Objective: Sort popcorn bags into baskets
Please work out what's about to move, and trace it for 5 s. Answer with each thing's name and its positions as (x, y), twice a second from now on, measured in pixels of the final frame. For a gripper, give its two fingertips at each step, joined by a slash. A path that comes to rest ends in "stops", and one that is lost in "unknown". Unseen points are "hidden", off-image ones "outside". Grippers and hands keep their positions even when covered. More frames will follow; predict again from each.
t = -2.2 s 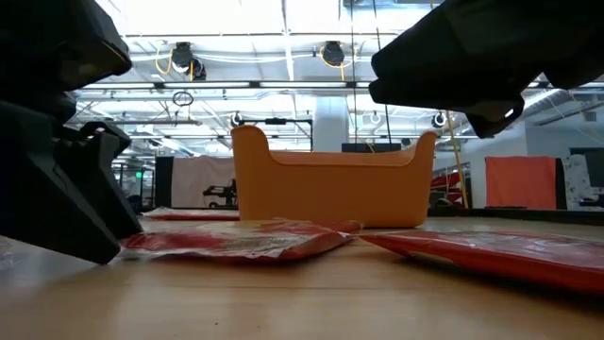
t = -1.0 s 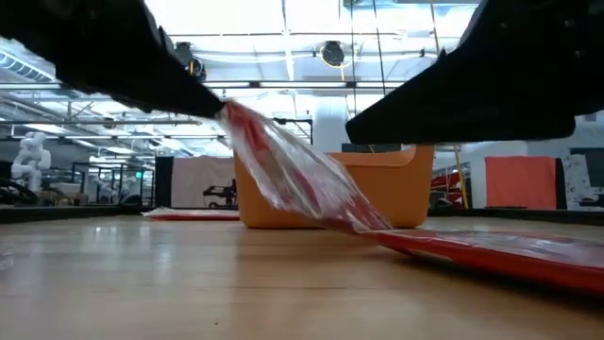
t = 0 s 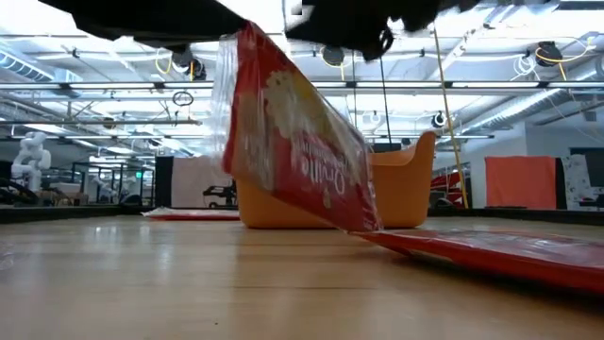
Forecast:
red popcorn bag: (297, 141) (288, 219) (286, 235) (308, 234) (318, 234) (323, 233) (325, 232) (323, 232) (322, 232) (328, 228) (327, 218)
robot's left gripper: (240, 28)/(240, 27) (236, 70)/(235, 70) (165, 193)/(141, 205) (196, 243)/(176, 266) (202, 270)/(201, 271) (224, 213)/(223, 214) (214, 194)/(193, 217) (231, 203)/(203, 239) (242, 221)/(210, 259) (257, 200)/(242, 232) (243, 221)/(236, 235)
robot's right gripper: (281, 12)/(281, 42) (313, 80)/(303, 103) (343, 157)/(341, 154) (287, 92)/(295, 106) (300, 93)/(305, 109) (357, 206)/(358, 192) (398, 177)/(410, 180) (410, 225)/(425, 238) (394, 205)/(408, 227) (402, 211)/(410, 229) (408, 194)/(405, 208)

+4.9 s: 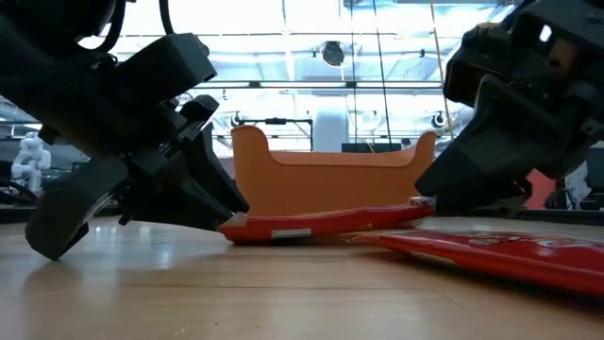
red popcorn bag: (327, 223) (327, 197) (367, 223) (375, 230) (375, 231) (371, 229) (346, 208) (301, 165) (288, 154) (302, 151) (302, 103)
robot's left gripper: (246, 215)/(238, 233) (243, 233)/(238, 242) (243, 240)/(235, 249) (250, 240)/(243, 248) (250, 238)/(244, 247) (251, 238)/(245, 246) (228, 185)/(221, 193) (223, 85)/(201, 102) (285, 108)/(280, 130) (279, 143)/(277, 150) (278, 117)/(276, 119)
robot's right gripper: (402, 193)/(404, 211) (414, 147)/(399, 161) (536, 142)/(486, 155) (503, 199)/(463, 167) (529, 227)/(484, 193) (494, 240)/(465, 217) (441, 159)/(441, 159) (371, 106)/(371, 106) (337, 84)/(337, 84) (334, 82)/(334, 82) (346, 21)/(348, 30)

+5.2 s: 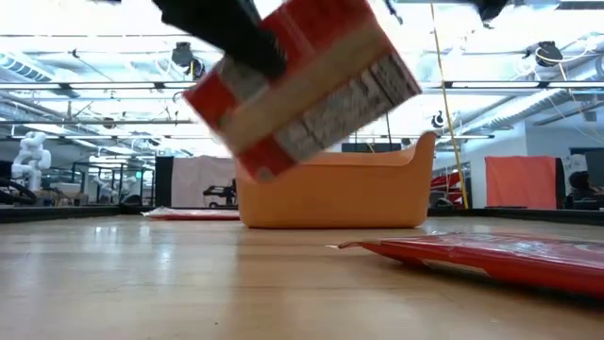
red popcorn bag: (302, 83) (323, 11) (325, 58) (323, 95) (316, 119) (308, 143) (313, 151) (318, 160) (323, 168) stops
robot's left gripper: (280, 72)/(278, 73) (311, 2)/(311, 4) (325, 35)/(325, 38) (326, 102)/(327, 106) (318, 126)/(319, 129) (306, 131)/(306, 135) (308, 137)/(311, 152) (309, 113)/(318, 123) outside outside outside
robot's right gripper: outside (458, 5)/(461, 26) (463, 15)/(464, 37) (484, 5)/(478, 32) outside/(485, 27) outside/(485, 27) outside/(485, 27) outside/(485, 27) (504, 7)/(490, 40) outside outside

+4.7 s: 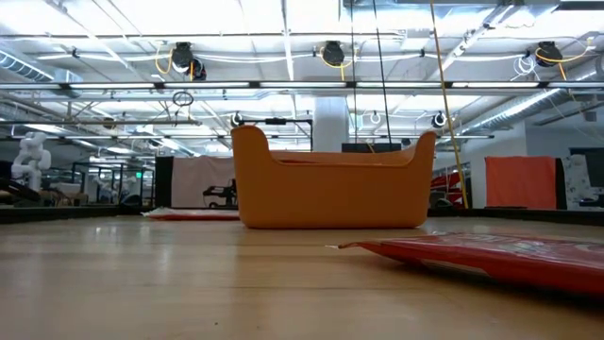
red popcorn bag: (503, 259) (503, 259) (500, 257) (497, 255) (493, 252) (490, 250) (485, 247) (479, 244) (466, 236) (471, 232) (459, 202)
robot's left gripper: outside outside outside outside outside outside outside outside (195, 3)/outside (299, 109)/(294, 126) (386, 160)/(392, 211)
robot's right gripper: outside outside outside outside outside outside/(529, 230) outside/(539, 248) (588, 283)/(542, 245) (566, 264)/(564, 262) (560, 212)/(560, 212) (505, 127)/(505, 127)

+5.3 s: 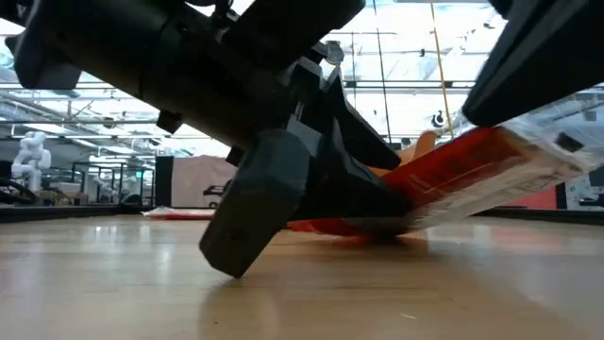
red popcorn bag: (451, 184) (384, 158) (317, 132) (211, 138) (181, 157) (187, 159) (196, 157) (199, 148) (196, 136) (204, 138) (221, 157)
robot's left gripper: (393, 168)/(399, 213) (387, 178)/(388, 181) (316, 104)/(316, 105) (204, 84)/(201, 83) (178, 123)/(175, 122) (189, 118)/(187, 116) (189, 58)/(177, 41) (140, 48)/(109, 31) (128, 136)/(88, 135) (132, 144)/(129, 144) (155, 159)/(154, 159)
robot's right gripper: (452, 121)/(452, 121) (442, 70)/(441, 70) outside outside (198, 74)/(219, 73) (211, 115)/(217, 112) (218, 106)/(219, 106) (228, 93)/(229, 93) (212, 74)/(213, 74) (227, 49)/(238, 56) (180, 105)/(203, 103)

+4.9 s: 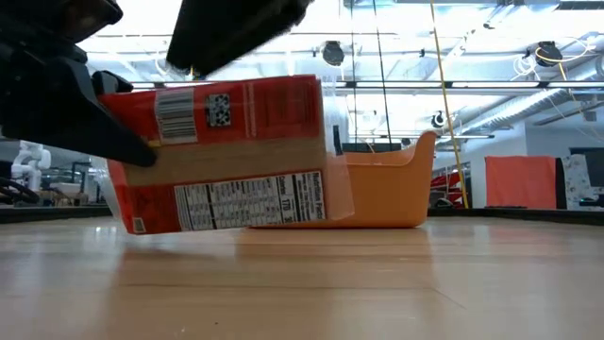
red popcorn bag: (221, 156) (220, 161) (252, 127) (282, 93) (288, 75) (294, 57) (300, 64) (308, 108) (321, 128) (324, 136) (327, 143)
robot's left gripper: (152, 158)/(151, 158) (154, 161)/(152, 162) (169, 147)/(157, 139) (170, 82)/(140, 39) (164, 76)/(140, 43) (163, 75)/(141, 43) (162, 73)/(140, 44) (160, 72)/(137, 43) (164, 59)/(141, 26) stops
robot's right gripper: (178, 67)/(202, 73) (219, 159)/(229, 152) (228, 160)/(229, 159) (289, 75)/(290, 75) outside outside (298, 78)/(298, 77) (314, 104)/(314, 103) (323, 129)/(322, 127) (320, 137)/(321, 129) (314, 137)/(314, 127)

